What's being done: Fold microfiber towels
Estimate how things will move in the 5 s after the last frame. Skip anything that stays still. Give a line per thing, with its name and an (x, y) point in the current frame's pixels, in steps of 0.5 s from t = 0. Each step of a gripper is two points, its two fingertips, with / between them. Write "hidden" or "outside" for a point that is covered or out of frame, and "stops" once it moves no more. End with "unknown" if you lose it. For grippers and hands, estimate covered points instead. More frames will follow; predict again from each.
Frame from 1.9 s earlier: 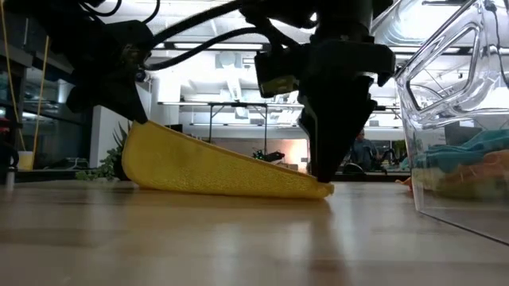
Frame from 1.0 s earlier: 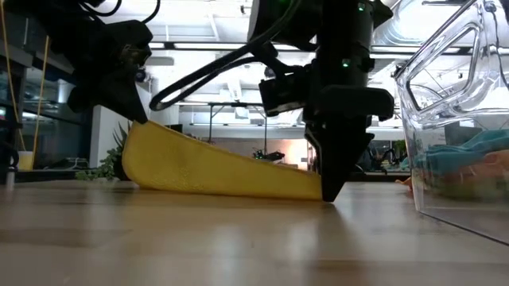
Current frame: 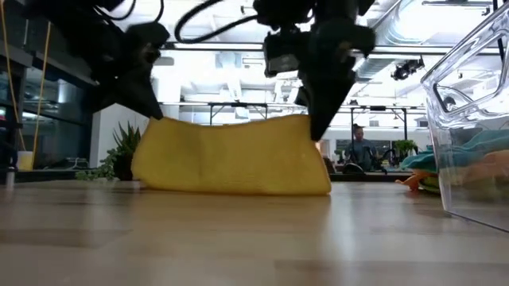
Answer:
yellow microfiber towel: (232, 157) (236, 155) (237, 160) (239, 164) (240, 169) (240, 172) (239, 175) (238, 178) stops
robot's left gripper: (160, 119)/(160, 119) (171, 123)/(171, 123) (175, 125)/(175, 125) (177, 135)/(177, 135) (177, 147)/(177, 147) (179, 156)/(179, 156) (178, 153)/(179, 153) (174, 154)/(180, 155) (175, 146)/(187, 146) (185, 84)/(195, 74) outside
robot's right gripper: (318, 141)/(318, 141) (310, 145)/(310, 145) (323, 148)/(323, 148) (323, 149)/(323, 149) (330, 166)/(330, 166) (322, 167)/(322, 167) (321, 167)/(323, 167) (323, 168)/(333, 166) (333, 167)/(342, 164) (353, 142)/(363, 144) (322, 94)/(332, 106)

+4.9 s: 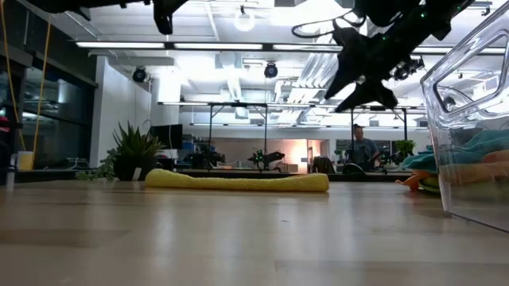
yellow microfiber towel: (237, 181) (237, 181) (237, 181) (237, 181) (247, 180) (272, 177) (297, 174) (303, 168) (285, 164) (274, 166) (266, 173)
robot's left gripper: outside outside (202, 20)/(199, 0) (201, 30)/(200, 12) (200, 34)/(200, 17) (200, 34)/(200, 17) (200, 36)/(200, 20) (199, 39)/(201, 23) (197, 45)/(200, 29) (191, 61)/(194, 46) (191, 61)/(194, 46)
robot's right gripper: (327, 102)/(336, 113) (330, 105)/(344, 113) (324, 156)/(342, 160) (312, 186)/(331, 190) (311, 192)/(327, 195) (325, 192)/(325, 192) (356, 164)/(356, 164) (311, 137)/(311, 137) (275, 129)/(275, 129) (260, 143)/(260, 143) (251, 150)/(251, 150)

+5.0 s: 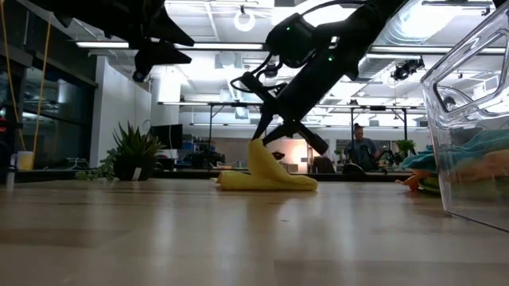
yellow microfiber towel: (266, 173) (265, 180) (265, 180) (265, 180) (265, 180) (324, 165) (398, 130) (452, 111) (462, 130) (466, 144) (466, 144)
robot's right gripper: (251, 150)/(251, 150) (236, 134)/(249, 148) (296, 157)/(316, 164) (284, 180)/(305, 187) (284, 182)/(290, 184) (331, 149)/(331, 149) (398, 91)/(398, 91) (457, 81)/(457, 81) (507, 116)/(507, 116) outside (483, 109)/outside

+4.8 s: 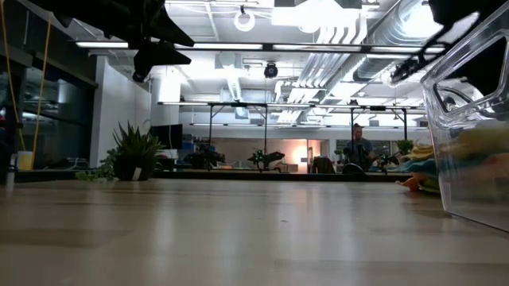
yellow microfiber towel: (466, 144) (466, 144) (466, 144) (412, 146) (358, 149) (318, 151) (332, 149) (339, 149) (335, 149) stops
teal microfiber towel: (458, 162) (458, 162) (458, 162) (404, 162) (351, 163) (311, 162) (326, 161) (334, 161) (331, 161) stops
orange microfiber towel: (463, 174) (463, 174) (463, 174) (411, 173) (359, 171) (321, 170) (336, 170) (344, 170) (340, 169) stops
green microfiber towel: (468, 185) (468, 185) (468, 185) (416, 184) (365, 183) (327, 183) (340, 182) (345, 182) (340, 182) stops
gray microfiber towel: (469, 195) (469, 195) (469, 195) (419, 193) (368, 192) (330, 191) (344, 191) (350, 191) (344, 190) stops
robot's right gripper: outside (487, 122)/(500, 120) (493, 134)/(493, 134) outside (437, 192)/(437, 192) (321, 172)/(321, 172) (349, 170)/(349, 170) (352, 183)/(352, 183) (343, 175)/(343, 175) (350, 132)/(350, 132) (377, 139)/(401, 146)

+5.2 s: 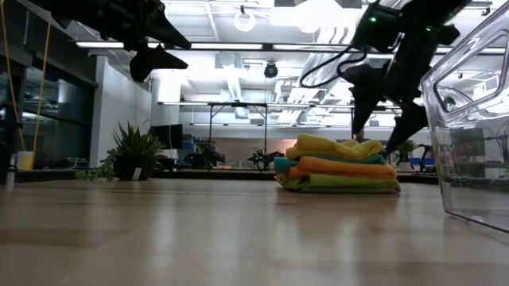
yellow microfiber towel: (333, 149) (333, 149) (333, 149) (333, 149) (333, 149) (330, 148) (324, 148) (322, 148) (325, 148) (323, 148) (318, 148)
teal microfiber towel: (329, 161) (329, 161) (329, 161) (329, 161) (329, 161) (329, 161) (326, 161) (324, 161) (324, 161) (321, 162) (316, 162)
orange microfiber towel: (338, 169) (338, 169) (338, 169) (338, 169) (338, 169) (338, 169) (336, 169) (334, 168) (334, 168) (331, 168) (327, 168)
green microfiber towel: (340, 182) (340, 182) (340, 182) (340, 182) (340, 182) (340, 182) (337, 182) (335, 182) (335, 182) (332, 182) (328, 181)
gray microfiber towel: (344, 190) (344, 190) (344, 190) (344, 190) (344, 190) (344, 190) (342, 190) (340, 190) (340, 190) (337, 190) (332, 189)
robot's right gripper: (357, 135)/(388, 151) (356, 140)/(390, 155) (353, 137)/(382, 153) (360, 151)/(394, 164) (352, 138)/(387, 159) (351, 149)/(388, 166) (348, 181)/(389, 192) (339, 144)/(375, 162) (339, 154)/(373, 180) (348, 161)/(384, 183) (328, 162)/(362, 187)

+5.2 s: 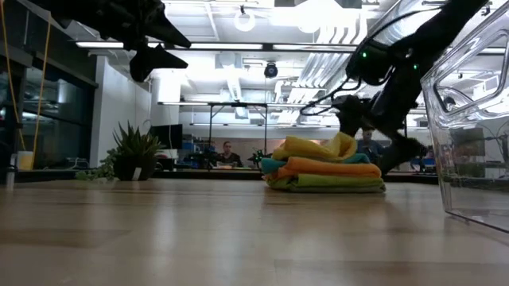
yellow microfiber towel: (317, 148) (317, 148) (317, 148) (318, 148) (316, 148) (302, 147) (290, 147) (284, 147) (277, 147) (274, 147) (279, 146)
teal microfiber towel: (315, 162) (315, 162) (315, 162) (315, 162) (313, 162) (300, 162) (289, 161) (282, 161) (275, 161) (272, 160) (280, 160)
orange microfiber towel: (325, 168) (325, 168) (325, 168) (325, 168) (324, 168) (311, 168) (300, 168) (292, 167) (285, 167) (282, 167) (289, 167)
green microfiber towel: (327, 181) (327, 181) (327, 181) (327, 181) (325, 181) (312, 181) (302, 180) (295, 180) (289, 180) (285, 180) (293, 180)
gray microfiber towel: (331, 189) (331, 189) (331, 189) (331, 189) (329, 189) (316, 189) (305, 188) (298, 188) (290, 188) (287, 188) (294, 188)
robot's left gripper: (187, 66)/(190, 47) (187, 66)/(190, 47) (187, 65)/(191, 46) (187, 65)/(191, 46) (187, 65)/(191, 46) (187, 65)/(191, 46) (187, 65)/(191, 46) (204, 85)/(209, 72) (234, 161)/(234, 161) (233, 185)/(233, 185) (246, 185)/(246, 185)
robot's right gripper: (336, 158)/(371, 180) (336, 159)/(370, 180) (335, 160)/(368, 185) (340, 158)/(369, 186) (339, 152)/(366, 187) (325, 151)/(350, 188) (313, 151)/(338, 189) (292, 150)/(316, 188) (294, 151)/(318, 189) (294, 151)/(318, 189) (290, 144)/(312, 183)

